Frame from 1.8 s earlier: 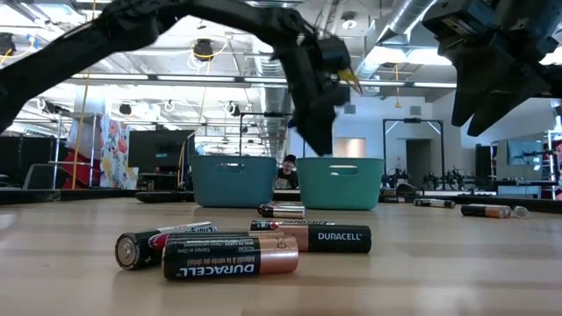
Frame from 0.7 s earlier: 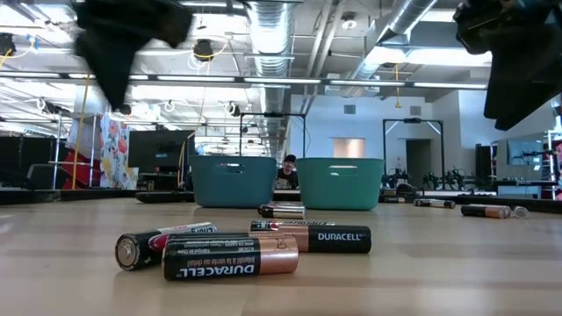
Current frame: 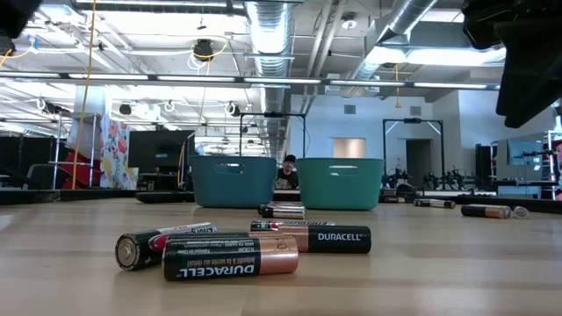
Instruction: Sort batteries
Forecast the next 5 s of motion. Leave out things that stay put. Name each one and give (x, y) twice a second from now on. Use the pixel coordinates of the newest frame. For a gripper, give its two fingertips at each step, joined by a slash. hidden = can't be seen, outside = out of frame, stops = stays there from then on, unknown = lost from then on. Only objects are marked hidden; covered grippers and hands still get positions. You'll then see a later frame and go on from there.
robot's left gripper: outside outside outside outside (171, 131)/(173, 129) (245, 149)/(246, 148) (243, 178)/(246, 177) (244, 165)/(247, 163) (249, 123)/(252, 118) (195, 112)/(201, 103) (188, 90)/(197, 79)
robot's right gripper: (502, 114)/(511, 126) (505, 114)/(513, 125) (507, 114)/(515, 125) (507, 114)/(515, 125) (492, 117)/(502, 128) (447, 127)/(462, 136) (428, 133)/(445, 140) (421, 138)/(438, 145) (443, 148)/(460, 151) (479, 165)/(493, 167) (514, 178)/(535, 179)

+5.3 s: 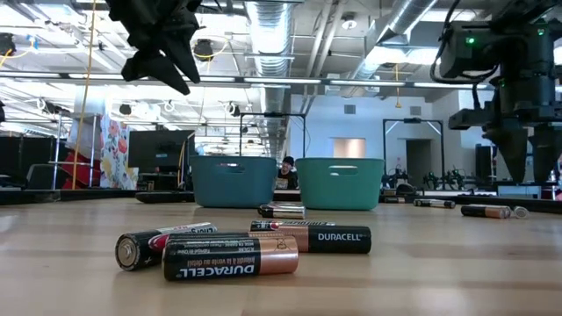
silver and black Energizer battery: (514, 212) (514, 212) (514, 212) (518, 212) (493, 182) (419, 132) (348, 134) hidden hidden hidden hidden
black and copper Duracell battery: (484, 212) (484, 212) (478, 212) (465, 212) (452, 212) (446, 212) (448, 212) (453, 212) stops
black and copper Duracell battery: (490, 211) (490, 211) (485, 211) (477, 211) stops
silver and black Energizer battery: hidden hidden hidden hidden (468, 208) (446, 207) (435, 205) (421, 204) (407, 203) (392, 202) (381, 202)
robot's left gripper: (191, 93)/(200, 83) (194, 96)/(200, 88) (195, 100)/(200, 94) stops
robot's right gripper: (519, 184)/(542, 185) (517, 201)/(543, 200) (511, 212)/(536, 212) (516, 223)/(531, 222) (503, 189)/(505, 189) (398, 109)/(400, 110) (337, 151)/(338, 152) (342, 191)/(347, 191) (342, 190)/(349, 191) (341, 190)/(348, 191) (336, 190)/(343, 191)

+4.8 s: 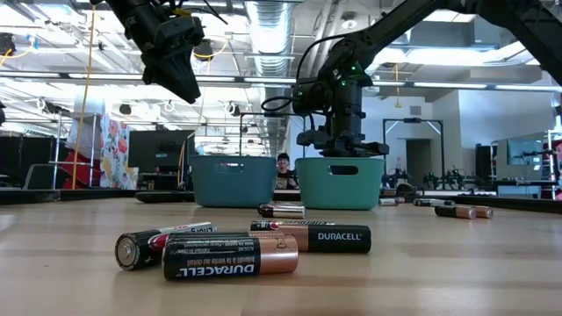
silver and black Energizer battery: (384, 202) (378, 201) (372, 201) stops
robot's left gripper: (195, 103)/(200, 98) (195, 103)/(200, 98) (195, 103)/(200, 98) (195, 103)/(200, 98) (202, 98)/(208, 93) stops
robot's right gripper: (340, 190)/(348, 191) (335, 190)/(342, 190) (332, 189)/(347, 191) (341, 119)/(352, 125) (372, 112)/(378, 114) (383, 153)/(387, 154) (381, 155)/(379, 156) (386, 171)/(383, 172) (382, 181)/(379, 184) (394, 187)/(392, 191) (370, 175)/(370, 177)

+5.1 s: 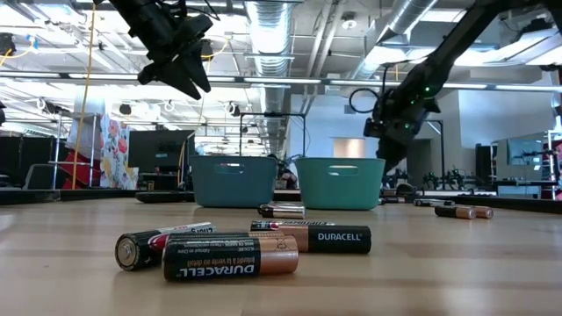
silver and black Energizer battery: (371, 201) (371, 201) hidden hidden (367, 134) (342, 117) hidden hidden hidden hidden hidden
robot's left gripper: (201, 98)/(210, 92) (201, 98)/(210, 92) (201, 98)/(210, 92) (201, 98)/(210, 92) (205, 96)/(212, 91) (206, 95)/(212, 90) (205, 95)/(212, 91) (205, 95)/(212, 91) (205, 95)/(212, 91) (207, 93)/(213, 90) (238, 84)/(243, 76)
robot's right gripper: (372, 180)/(371, 182) (375, 191)/(369, 190) (384, 216)/(380, 214) (395, 192)/(395, 192) (361, 115)/(362, 115) (339, 153)/(340, 154) (336, 182)/(338, 183) (343, 174)/(348, 175) (364, 99)/(370, 104) (430, 107)/(439, 113) (460, 150)/(468, 154)

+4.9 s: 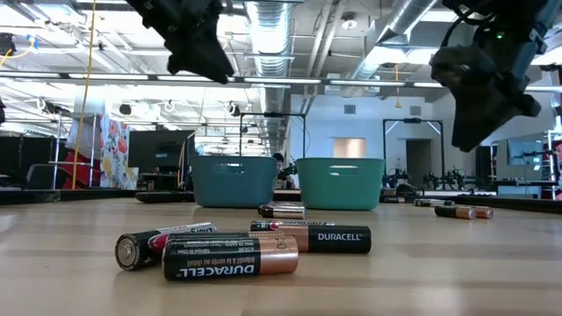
robot's left gripper: (229, 82)/(235, 75) (261, 105)/(272, 92) (278, 151)/(281, 152) (270, 175)/(272, 177) (199, 185)/(216, 176) (183, 171)/(196, 162) (195, 178)/(219, 160) (179, 165)/(224, 135) outside (270, 135)/(328, 118) (143, 176)/(195, 178)
robot's right gripper: (456, 147)/(465, 151) (489, 151)/(493, 155) (502, 146)/(503, 152) (517, 143)/(517, 149) (517, 143)/(517, 149) (515, 143)/(514, 149) (513, 142)/(514, 149) (540, 137)/(535, 145) outside outside outside

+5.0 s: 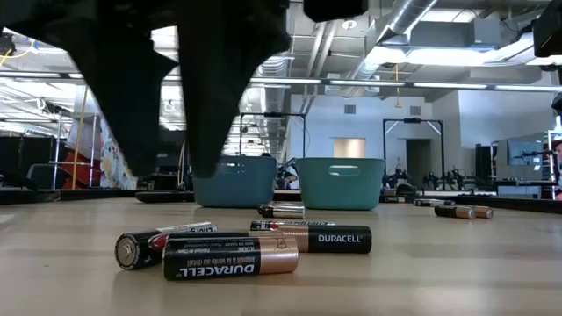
silver and black Energizer battery: (164, 245) (158, 246) (130, 251) (111, 254) (112, 254) (116, 253) stops
robot's left gripper: (143, 176)/(195, 178) (164, 219)/(213, 227) (131, 256)/(181, 269) (100, 258)/(154, 273) (68, 238)/(125, 253) outside/(76, 220) (17, 160)/(51, 168) (124, 102)/(106, 105) (104, 92)/(89, 70) (121, 123)/(66, 118) (131, 208)/(55, 218)
robot's right gripper: outside outside outside outside outside outside outside outside outside outside (557, 129)/outside

